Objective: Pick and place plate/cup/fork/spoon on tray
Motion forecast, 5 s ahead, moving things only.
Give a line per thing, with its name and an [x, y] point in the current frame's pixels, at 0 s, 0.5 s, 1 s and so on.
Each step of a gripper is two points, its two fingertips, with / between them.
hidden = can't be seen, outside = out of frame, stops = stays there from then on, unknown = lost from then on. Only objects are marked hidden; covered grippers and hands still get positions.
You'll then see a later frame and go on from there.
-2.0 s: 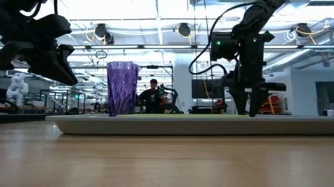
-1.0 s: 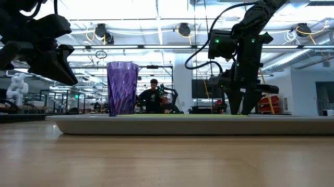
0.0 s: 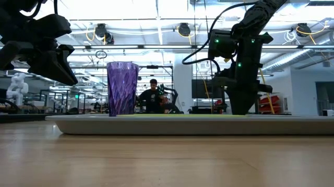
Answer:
robot's right gripper: [236, 117]/[241, 117] [238, 117]/[239, 117] [238, 116]/[239, 116] [238, 116]/[239, 116] [235, 116]/[236, 115] [231, 116]/[234, 116] [232, 116]/[236, 116] [238, 99]/[243, 99] [253, 99]/[257, 100] [286, 114]/[290, 113] [281, 117]/[286, 117]

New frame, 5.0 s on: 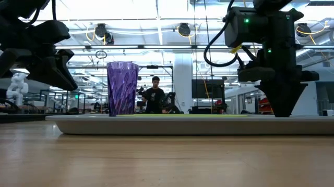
fork with wooden handle: hidden hidden hidden hidden hidden hidden [291, 117] [287, 115] [281, 112] [280, 112] [279, 115]
robot's left gripper: [77, 89]/[73, 90] [75, 89]/[72, 91] [74, 91]/[70, 92] [73, 91]/[70, 92] [73, 91]/[70, 92] [73, 91]/[70, 92] [73, 91]/[70, 92] [73, 91]/[70, 92] [72, 92]/[69, 93] [69, 93]/[66, 94] [68, 93]/[64, 94]
robot's right gripper: [281, 117]/[286, 117] [282, 117]/[287, 117] [283, 119]/[291, 118] [282, 125]/[291, 124] [283, 126]/[294, 126] [285, 126]/[293, 126] [286, 126]/[293, 126] [284, 118]/[291, 118] [277, 113]/[284, 114] [277, 114]/[284, 115] [274, 118]/[282, 118]

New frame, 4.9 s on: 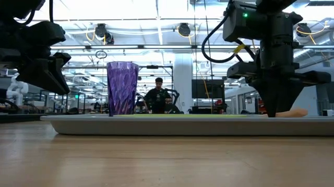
robot's left gripper: [68, 93]/[64, 94] [68, 93]/[64, 94] [67, 94]/[63, 95] [67, 94]/[63, 95] [69, 90]/[66, 91] [90, 16]/[87, 13] outside [71, 3]/outside [71, 44]/[67, 41] [71, 49]/[67, 47] [71, 49]/[67, 47]
robot's right gripper: [274, 118]/[281, 118] [276, 118]/[284, 119] [275, 126]/[289, 127] [274, 117]/[289, 119] [247, 84]/[256, 88] [217, 40]/[222, 41] [249, 9]/[247, 17] [274, 1]/[264, 11] [281, 37]/[271, 45] [283, 26]/[271, 36] [283, 21]/[271, 32]

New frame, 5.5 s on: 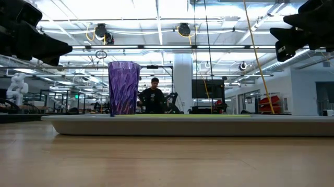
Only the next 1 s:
robot's right gripper: [283, 21]/[271, 31] [283, 20]/[271, 31] [274, 44]/[265, 52]

